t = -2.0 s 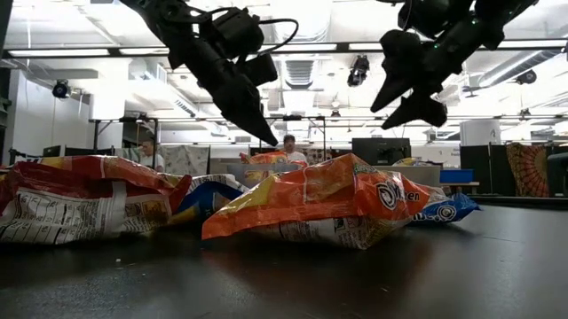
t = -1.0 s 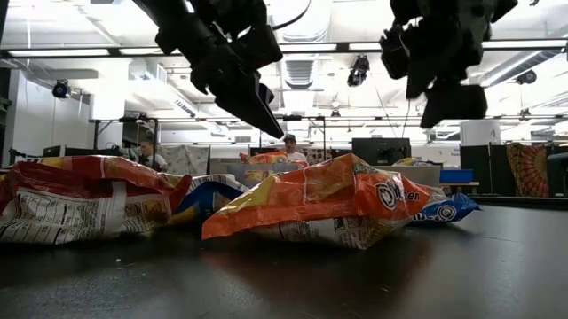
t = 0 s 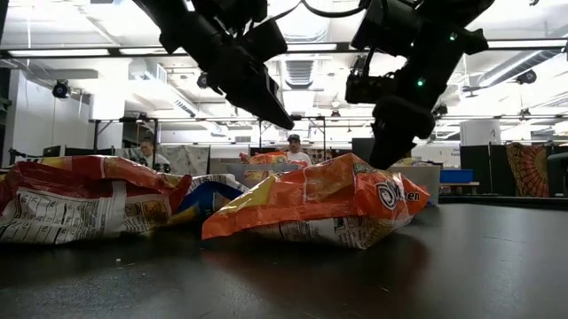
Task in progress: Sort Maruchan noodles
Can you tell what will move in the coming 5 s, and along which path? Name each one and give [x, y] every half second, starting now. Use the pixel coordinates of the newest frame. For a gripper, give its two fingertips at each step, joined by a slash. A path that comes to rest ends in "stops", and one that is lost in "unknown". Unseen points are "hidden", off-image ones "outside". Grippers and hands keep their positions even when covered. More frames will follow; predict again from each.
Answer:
blue ramen packet: hidden hidden hidden hidden hidden hidden [371, 165] [369, 156] [360, 159] [335, 150] [373, 117]
left gripper: [290, 129]/[294, 125] [309, 137]/[313, 133] [312, 172]/[317, 165] [302, 196]/[308, 188] [305, 202]/[312, 194] [307, 192]/[313, 185] [308, 180]/[313, 173] [306, 129]/[309, 126] [304, 108]/[307, 105] [298, 106]/[301, 103] [303, 82]/[305, 78]
right gripper: [370, 167]/[378, 175] [406, 128]/[410, 133] [440, 157]/[450, 165] [417, 176]/[440, 195] [370, 170]/[396, 193] [361, 159]/[377, 173] [361, 148]/[365, 151] [364, 140]/[367, 144] [359, 145]/[361, 152] [337, 135]/[340, 140] [373, 97]/[375, 101]

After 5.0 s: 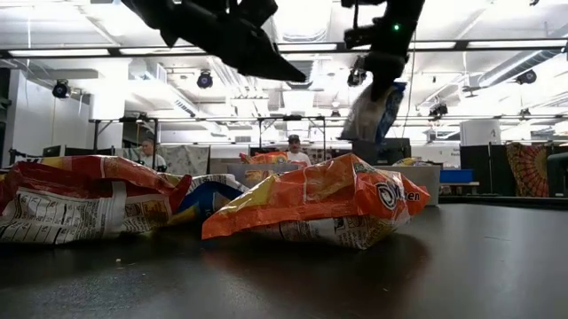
blue ramen packet: [373, 117] [377, 138] [370, 154] [362, 164] [354, 171] stops
left gripper: [303, 82]/[305, 78] [307, 103]/[310, 100] [309, 117]/[311, 114] [309, 118]/[311, 114] [309, 118]/[311, 114] [306, 108]/[308, 105] [295, 103]/[298, 100] [253, 128]/[256, 125] [189, 148]/[194, 145] [146, 159]/[151, 155] [118, 188]/[125, 182]
right gripper: [373, 97]/[375, 101] [373, 122]/[376, 125] [362, 148]/[365, 151] [349, 161]/[352, 164] [334, 168]/[339, 171] [330, 137]/[338, 140] [334, 103]/[343, 108] [360, 100]/[364, 107] [382, 119]/[386, 123] [377, 116]/[380, 120] [373, 113]/[376, 117]

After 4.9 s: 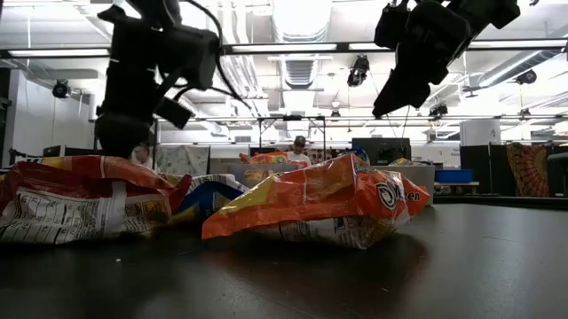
orange ramen packet: hidden hidden hidden hidden [246, 164] [257, 158] [268, 152] [286, 140] [287, 141] [276, 153] [265, 164]
left gripper: [122, 184]/[127, 179] [113, 199]/[120, 191] [124, 201]/[130, 195] [186, 178]/[190, 174] [257, 143]/[262, 139] [266, 132]/[270, 127] [274, 120]/[279, 115] [265, 100]/[270, 94] [261, 91]/[266, 86] stops
right gripper: [373, 113]/[376, 117] [372, 113]/[376, 116] [370, 112]/[375, 115] [367, 110]/[371, 115] [350, 115]/[353, 122] [317, 131]/[321, 140] [284, 147]/[288, 157] [290, 135]/[294, 141] [289, 136]/[292, 140] [276, 150]/[279, 153] [263, 167]/[265, 170]

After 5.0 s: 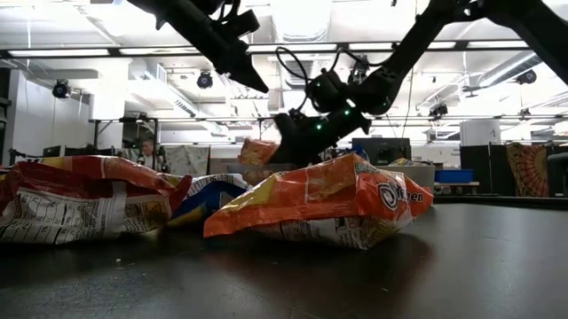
blue ramen packet: [204, 200] [204, 200] [204, 200] [204, 200] [204, 200] [204, 200] [207, 200] [210, 200] [217, 200] [226, 198] [244, 188]
left gripper: [265, 93]/[268, 90] [265, 93]/[268, 90] [264, 95]/[267, 92] [256, 108]/[259, 105] [239, 121]/[242, 117] [199, 160]/[206, 158] [191, 184]/[202, 175] [187, 195]/[202, 183] [196, 191]/[210, 180] [212, 180]/[222, 172] [232, 158]/[239, 153]
right gripper: [263, 167]/[265, 170] [262, 168]/[268, 173] [263, 163]/[275, 170] [282, 131]/[288, 142] [327, 91]/[329, 102] [336, 79]/[352, 83] [303, 123]/[314, 129] [251, 142]/[258, 149] [223, 157]/[231, 165] [220, 180]/[230, 190] [231, 185]/[241, 196]

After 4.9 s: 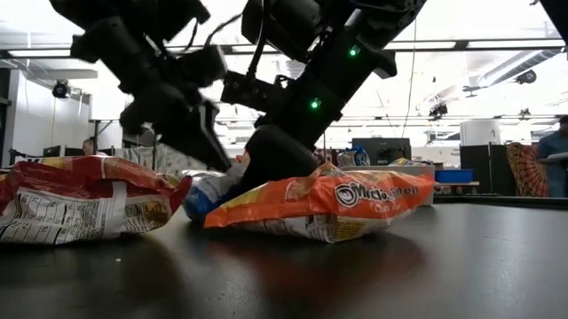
blue ramen packet: [233, 196] [284, 156] [334, 154] [334, 159] [328, 154] [322, 159] [317, 166] [312, 172] [309, 172] [309, 167] [315, 149]
left gripper: [224, 172]/[231, 166] [267, 105]/[272, 100] [289, 58]/[293, 54] [315, 94]/[319, 87] [326, 126]/[329, 121] [322, 128]/[326, 123] [311, 136]/[315, 130] [300, 143]/[305, 136] [298, 146]/[302, 139] [297, 138]/[301, 132] [287, 113]/[290, 109]
right gripper: [217, 198]/[229, 210] [283, 132]/[288, 139] [326, 134]/[331, 141] [329, 139]/[334, 146] [326, 128]/[330, 135] [320, 123]/[327, 129] [326, 126]/[333, 136] [332, 130]/[339, 143] [313, 147]/[319, 157] [306, 154]/[310, 161] [312, 138]/[315, 143]

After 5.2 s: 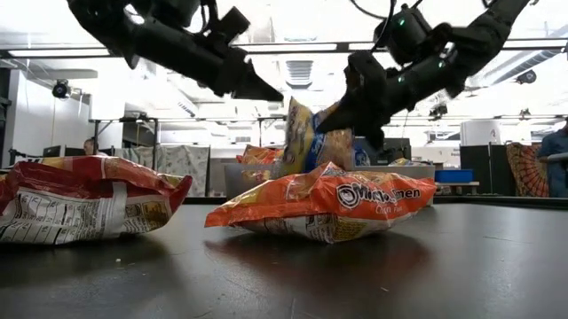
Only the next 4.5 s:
blue ramen packet: [318, 140] [364, 101] [379, 131] [375, 159] [375, 167] [375, 167] [372, 163] [372, 164] [372, 167] [370, 174]
left gripper: [281, 101]/[284, 97] [270, 80]/[272, 76] stops
right gripper: [315, 128]/[319, 133] [360, 92]/[365, 95] [377, 117]/[381, 120] [367, 152]/[372, 154] [367, 163]/[374, 165] [365, 162]/[377, 164] [363, 139]/[377, 140] [361, 148]/[373, 150] [360, 159]/[370, 160] [361, 169]/[367, 171]

